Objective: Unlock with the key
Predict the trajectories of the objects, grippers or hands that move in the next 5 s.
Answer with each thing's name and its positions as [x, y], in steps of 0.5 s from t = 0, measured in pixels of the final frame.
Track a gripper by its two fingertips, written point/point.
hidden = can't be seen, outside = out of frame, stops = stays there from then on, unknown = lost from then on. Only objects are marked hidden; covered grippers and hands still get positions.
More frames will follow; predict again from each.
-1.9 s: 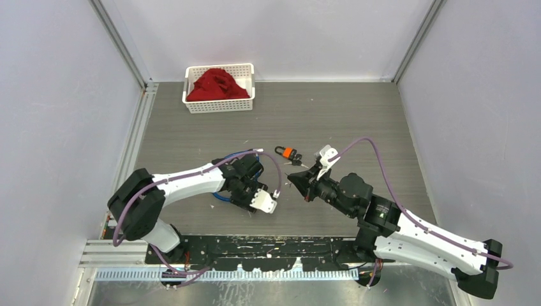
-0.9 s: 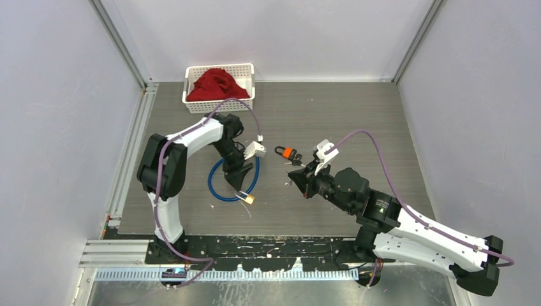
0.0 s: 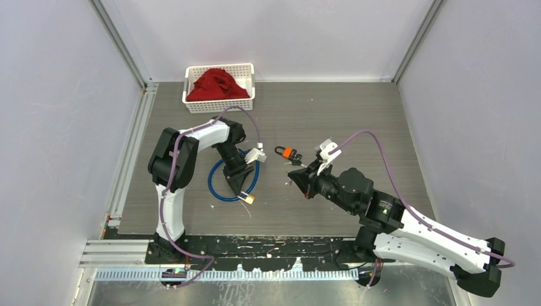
brass padlock: [247, 198] [249, 199] [249, 194] [239, 184] [233, 173] [245, 160] [240, 169] [235, 177] [245, 167] [243, 170] [235, 175]
small silver padlock keys: [288, 180] [290, 180] [283, 182] [269, 176] [260, 172] [276, 176] [269, 179] [262, 183] [281, 178] [298, 173] [300, 172]
robot's left gripper: [237, 190]/[239, 195] [241, 194]/[241, 195] [243, 190]/[243, 190] [227, 161]/[227, 162] [221, 165]/[220, 166] [231, 152]/[231, 153] [222, 168]/[222, 169] [221, 168]/[220, 169] [224, 156]/[224, 157] [240, 165]/[240, 165] [230, 172]/[230, 173]
robot's right gripper: [290, 172]/[290, 172] [291, 173]/[291, 173] [286, 179]/[286, 178] [268, 179]/[268, 178] [263, 171]/[263, 170] [276, 172]/[276, 172] [262, 174]/[262, 174] [263, 179]/[263, 178] [269, 177]/[269, 177] [299, 166]/[299, 166] [300, 167]/[300, 166]

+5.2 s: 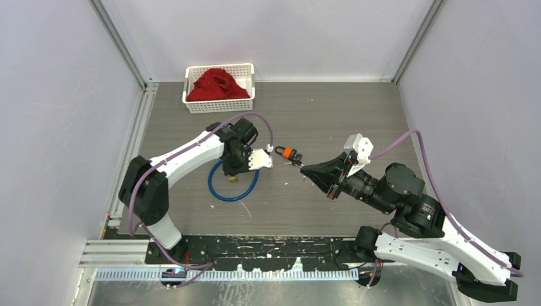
brass padlock: [232, 177] [231, 179] hidden hidden hidden [219, 137] [219, 143] [222, 143] [225, 143] stops
small silver padlock keys: [300, 172] [300, 173] [299, 173] [298, 173] [297, 173] [263, 164] [247, 156] [246, 154] [246, 152] stops
robot's left gripper: [233, 174]/[233, 174] [235, 175]/[235, 177] [238, 172]/[237, 184] [231, 178]/[231, 186] [232, 181]/[232, 183] [223, 134]/[224, 136] [224, 148]/[224, 149] [228, 147]/[227, 148] [234, 143]/[233, 145] stops
robot's right gripper: [300, 167]/[300, 167] [300, 168]/[301, 168] [300, 169]/[300, 169] [300, 169]/[300, 168] [298, 170]/[299, 170] [263, 162]/[263, 162] [248, 150]/[248, 149] [250, 151]/[250, 151] [251, 146]/[251, 145] stops

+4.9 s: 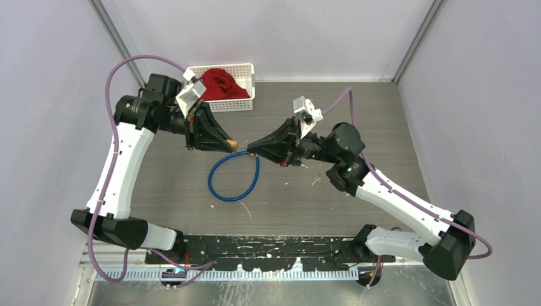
robot's right gripper: [248, 145]/[248, 145] [247, 146]/[247, 146] [244, 145]/[244, 145] [242, 146]/[242, 145] [236, 147]/[236, 147] [241, 152]/[242, 140] [246, 153]/[246, 145] [243, 149]/[243, 148] [241, 152]/[241, 148] stops

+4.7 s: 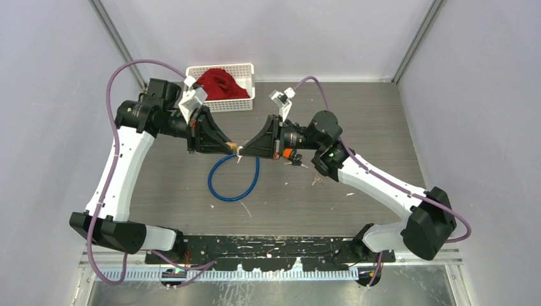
brass padlock: [230, 146] [235, 144] [238, 140] [236, 137] [249, 140] [270, 153] [275, 169] [275, 174] stops
small silver padlock keys: [239, 154] [244, 150] [247, 147] hidden hidden hidden [285, 182] stops
silver keys on a ring: [317, 179] [317, 179] [317, 179] [317, 179] [317, 179] [317, 179] [317, 179] [317, 179] [317, 179] [318, 180] [296, 172]
robot's left gripper: [235, 148]/[234, 150] [237, 149]/[237, 150] [243, 142]/[242, 143] [244, 138]/[241, 146] [226, 124]/[233, 130] [212, 136]/[226, 146] [204, 135]/[220, 146] [197, 132]/[217, 143] [203, 135]/[220, 145] [207, 137]/[221, 146] [210, 142]/[224, 152]
robot's right gripper: [239, 151]/[239, 151] [242, 151]/[243, 147] [242, 144]/[243, 141] [239, 141]/[240, 140] [256, 139]/[256, 139] [277, 155]/[279, 155] [280, 172]/[282, 173] [290, 161]/[304, 163] [313, 172]/[327, 174] [319, 176]/[321, 176] [306, 173]/[306, 173]

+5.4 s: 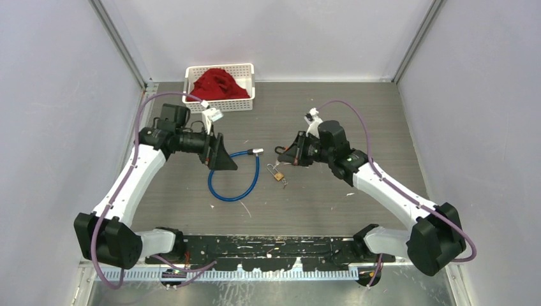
silver keys on a ring: [276, 165] [266, 162] [256, 159] [246, 156] [235, 166] [234, 168] [241, 156] [243, 147] [241, 146] [241, 147] [253, 149]
robot's left gripper: [229, 157]/[238, 166] [245, 163]/[248, 168] [245, 160]/[246, 162] [245, 161]/[245, 162] [233, 162]/[234, 163] [218, 157]/[218, 158] [236, 142]/[236, 142] [237, 139]/[237, 139] [236, 138]/[236, 138] [235, 137]/[235, 138] [226, 136]/[224, 159]
robot's right gripper: [280, 158]/[280, 158] [250, 152]/[250, 152] [250, 148]/[250, 148] [249, 148]/[249, 148] [265, 139]/[274, 139] [258, 136]/[263, 138] [247, 141]/[248, 145] [248, 139]/[245, 142] [243, 144]/[242, 145] [242, 143]/[242, 143] [252, 147]/[252, 147]

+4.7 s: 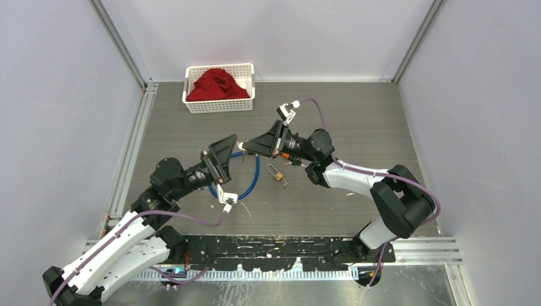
silver keys on a ring: [241, 148] [262, 151] [291, 153] [300, 154] [300, 154] [292, 155] [277, 157] [269, 157] [267, 157] [264, 159] [263, 159]
blue cable lock: [234, 175] [234, 175] [234, 175] [235, 175] [235, 174] [233, 171] [229, 166] [230, 165] [234, 167] stops
robot's left gripper: [236, 136]/[233, 141] [225, 137]/[228, 165] [227, 151]/[232, 169] [242, 148]/[245, 157] [247, 153]/[248, 156] [243, 159]/[243, 160] [229, 138]/[229, 139] [231, 140]/[231, 142] [236, 145]/[236, 147] stops
robot's right gripper: [244, 144]/[243, 144] [257, 149]/[257, 149] [299, 149]/[299, 149] [301, 149]/[301, 149] [301, 149]/[301, 149] [300, 150]/[300, 150] [279, 151]/[279, 151] [274, 154]/[275, 154] [272, 154]/[272, 153] [269, 158]/[269, 157] [266, 158]/[266, 158]

